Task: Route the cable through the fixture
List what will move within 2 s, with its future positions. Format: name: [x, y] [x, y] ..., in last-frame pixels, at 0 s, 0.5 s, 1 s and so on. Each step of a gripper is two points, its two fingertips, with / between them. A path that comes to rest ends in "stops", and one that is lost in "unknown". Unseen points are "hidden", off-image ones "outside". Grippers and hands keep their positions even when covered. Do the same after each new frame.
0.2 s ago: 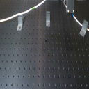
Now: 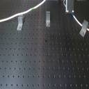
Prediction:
white cable with colored bands: [43, 2] [45, 1] [45, 5] [45, 7] [44, 9]
robot gripper: outside [49, 3]/[49, 1] [46, 7]/[46, 5] [44, 9]/[44, 6] [43, 9]/[43, 7]

